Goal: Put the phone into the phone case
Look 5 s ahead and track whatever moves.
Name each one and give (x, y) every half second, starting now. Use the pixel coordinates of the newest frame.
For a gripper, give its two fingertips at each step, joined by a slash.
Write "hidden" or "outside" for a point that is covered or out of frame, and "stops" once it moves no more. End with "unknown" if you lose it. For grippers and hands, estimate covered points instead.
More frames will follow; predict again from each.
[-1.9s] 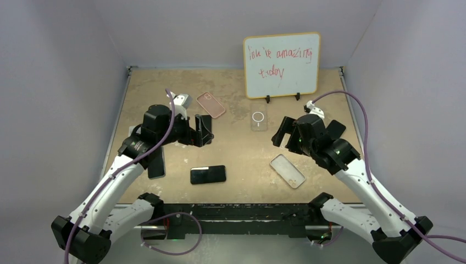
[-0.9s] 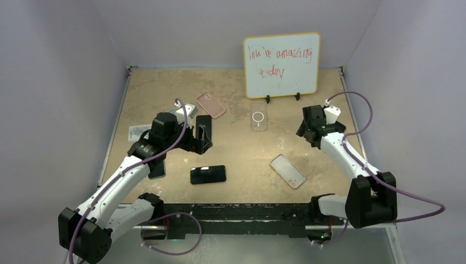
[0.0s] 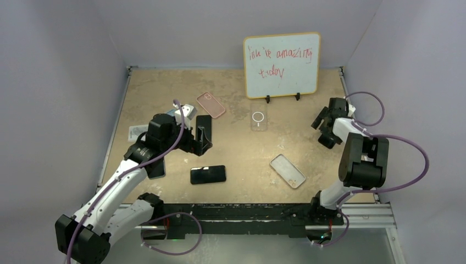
black phone: (332, 134) (332, 134) (330, 134) (319, 134) (310, 140) (302, 147) (298, 150) (298, 150) (298, 148) (295, 149) (289, 149)
clear case with white ring: (258, 117) (258, 117) (258, 117) (258, 117) (258, 117) (258, 117) (258, 117) (258, 117) (258, 117) (249, 129) (243, 147)
robot's left gripper: (194, 136)/(211, 144) (194, 136)/(211, 144) (193, 135)/(211, 143) (192, 135)/(210, 143) (195, 138)/(211, 144) (217, 130)/(229, 130) (237, 116)/(244, 116) (246, 116)/(253, 116) (247, 118)/(253, 118) (240, 130)/(241, 130) (232, 151)/(234, 151)
robot's right gripper: (318, 129)/(335, 139) (322, 130)/(338, 142) (325, 131)/(338, 140) (315, 131)/(328, 139) (292, 138)/(306, 143) (292, 147)/(306, 152) (291, 148)/(304, 153) (290, 148)/(304, 153) (291, 146)/(304, 151) (289, 146)/(303, 152) (281, 146)/(294, 152)

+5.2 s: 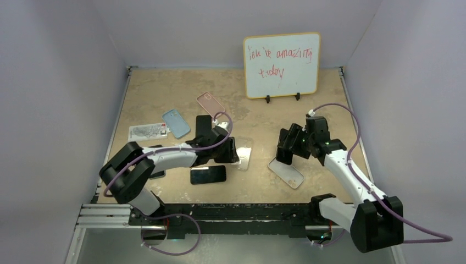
black phone: (286, 148) (268, 152) (243, 152) (239, 150) (240, 152) stops
robot's left gripper: (231, 158)/(238, 158) (215, 130)/(231, 128) (197, 130)/(215, 136) (191, 133)/(210, 139) (190, 133)/(209, 139) (191, 133)/(210, 139) (216, 142)/(227, 144) (227, 154)/(235, 154) (230, 153)/(236, 153) (236, 155)/(240, 156) (233, 151)/(240, 152)
robot's right gripper: (280, 145)/(292, 151) (262, 151)/(275, 156) (237, 151)/(250, 155) (232, 149)/(246, 154) (234, 150)/(248, 155) (233, 148)/(248, 153) (247, 149)/(258, 152) (245, 149)/(254, 151) (247, 153)/(254, 154) (248, 152)/(252, 154) (252, 152)/(256, 154)

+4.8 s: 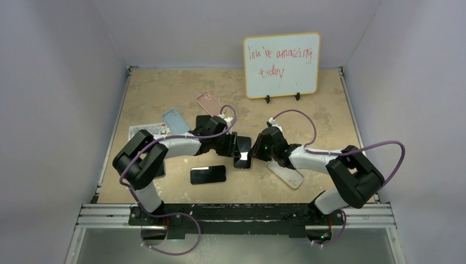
black phone: (242, 152) (242, 152) (242, 152) (242, 152) (244, 153) (243, 153) (241, 153) (237, 151) (237, 151) (238, 149) (237, 140)
clear case with white ring: (242, 153) (242, 153) (242, 153) (242, 153) (244, 154) (243, 154) (241, 153) (237, 152) (237, 151) (238, 149) (237, 140)
robot's left gripper: (235, 155)/(241, 155) (234, 145)/(240, 145) (237, 146)/(240, 146) (236, 146)/(240, 146) (236, 151)/(240, 150) (236, 155)/(238, 155) (235, 156)/(237, 156) (232, 157)/(233, 157) (234, 158)/(235, 158) (233, 156)/(236, 156) (216, 133)/(228, 132)
robot's right gripper: (249, 153)/(253, 154) (254, 151)/(258, 153) (249, 148)/(252, 149) (248, 148)/(251, 149) (249, 151)/(255, 153) (245, 150)/(252, 153) (243, 149)/(249, 152) (239, 144)/(244, 148) (236, 150)/(241, 154) (239, 157)/(240, 157) (238, 147)/(238, 148)

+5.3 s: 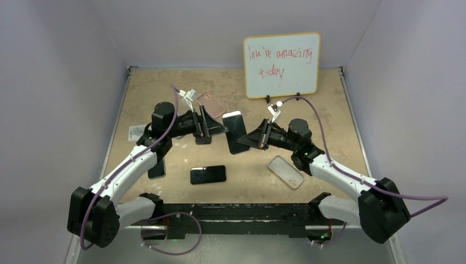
black phone: (236, 132) (234, 128) (232, 129) (231, 131) (231, 132) (230, 131) (231, 129) (233, 125) (236, 119) (238, 119) (238, 124)
clear case with white ring: (236, 132) (234, 128) (232, 129) (231, 131) (231, 132) (230, 131) (231, 129) (233, 125) (236, 119) (238, 119) (238, 124)
robot's left gripper: (220, 130)/(228, 128) (225, 124)/(225, 124) (224, 119)/(222, 120) (223, 121)/(223, 121) (223, 122)/(223, 122) (222, 117)/(221, 117) (223, 115)/(223, 115) (223, 118)/(225, 117) (230, 132)/(231, 130) (232, 134)/(233, 133) (233, 139)/(233, 139)
robot's right gripper: (238, 140)/(238, 140) (236, 135)/(236, 135) (236, 139)/(236, 139) (235, 142)/(234, 142) (234, 142)/(233, 142) (233, 140)/(232, 140) (233, 140)/(233, 141) (234, 137)/(234, 137) (235, 126)/(235, 127) stops

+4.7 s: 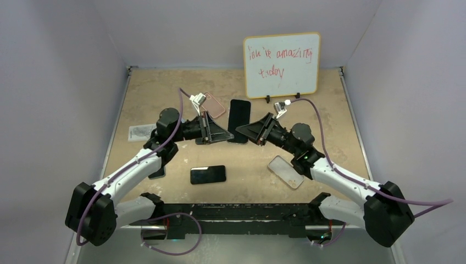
black phone: (239, 121) (238, 125) (238, 130) (241, 133) (259, 132) (272, 131) (279, 132) (285, 133) stops
clear case with white ring: (239, 121) (238, 125) (238, 130) (241, 133) (259, 132) (272, 131) (279, 132) (285, 133) stops
robot's left gripper: (233, 136)/(233, 135) (232, 140)/(232, 140) (230, 126)/(232, 125) (227, 126)/(231, 125) (206, 129)/(221, 134) (202, 141)/(217, 148) (199, 138)/(215, 146) (196, 137)/(213, 144) stops
robot's right gripper: (237, 128)/(238, 130) (237, 127)/(237, 127) (236, 132)/(236, 132) (236, 137)/(236, 137) (253, 137)/(254, 137) (278, 131)/(279, 131) (281, 130)/(285, 132) (286, 129)/(293, 132) (291, 130)/(300, 134) (288, 149)/(294, 155) (288, 156)/(290, 163)

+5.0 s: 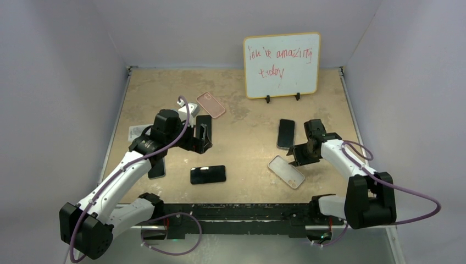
beige-rimmed grey phone case: (286, 172) (286, 172) (293, 169) (283, 155) (254, 156) (246, 159) stops
robot's left gripper: (193, 137)/(211, 144) (193, 137)/(211, 144) (193, 137)/(211, 144) (191, 137)/(210, 143) (181, 139)/(202, 142) (179, 140)/(201, 141) (191, 131)/(212, 132) (196, 124)/(216, 125) (194, 124)/(214, 126) (195, 126)/(211, 127) (198, 136)/(213, 136)
robot's right gripper: (288, 156)/(290, 163) (288, 160)/(289, 167) (289, 162)/(289, 162) (279, 145)/(279, 145) (243, 156)/(243, 156) (236, 159)/(242, 158) (230, 153)/(249, 151) (234, 154)/(253, 153) (236, 153)/(255, 152) (236, 152)/(256, 151) (231, 154)/(244, 155)

